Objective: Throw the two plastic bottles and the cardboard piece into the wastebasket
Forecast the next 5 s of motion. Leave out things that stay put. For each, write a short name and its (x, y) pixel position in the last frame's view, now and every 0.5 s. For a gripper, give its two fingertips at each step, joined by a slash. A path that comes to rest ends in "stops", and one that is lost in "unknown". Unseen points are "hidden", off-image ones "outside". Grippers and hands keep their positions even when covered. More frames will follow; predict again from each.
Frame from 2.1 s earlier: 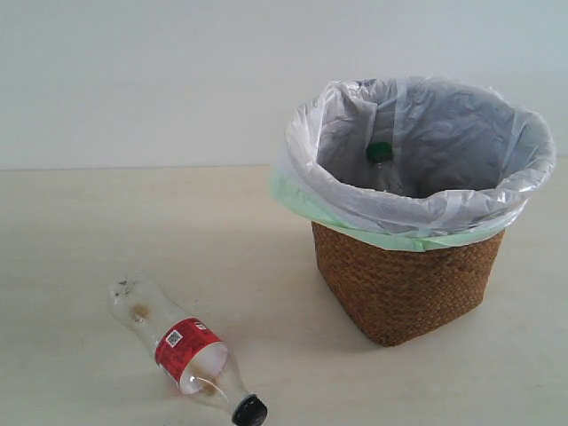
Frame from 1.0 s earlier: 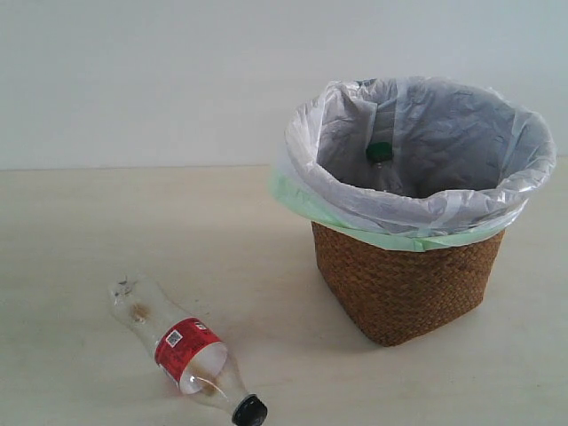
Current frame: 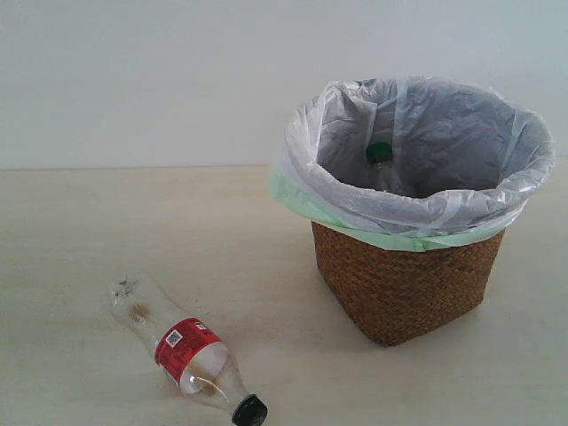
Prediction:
clear bottle with red label: (183, 348) (183, 348) (183, 348) (183, 348) (183, 348) (182, 348) (175, 349) (175, 269) (106, 201) (147, 136) (380, 105)
black gripper: outside outside outside outside (41, 162)/(10, 222) (138, 276)/(65, 335) (186, 323)/(135, 362) (201, 253)/(150, 277) (136, 189)/(77, 202) (176, 123)/(119, 139) outside

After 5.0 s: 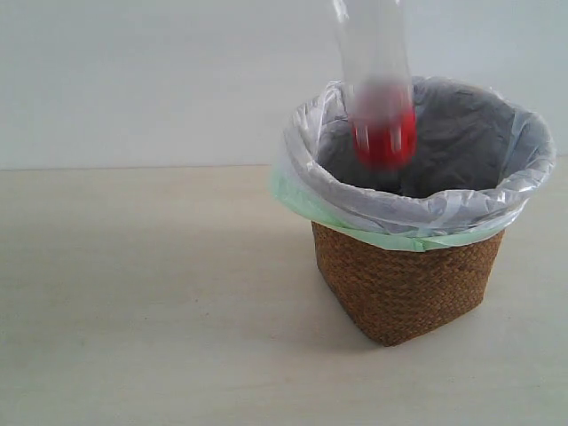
clear bottle with red label: (380, 105) (435, 217) stops

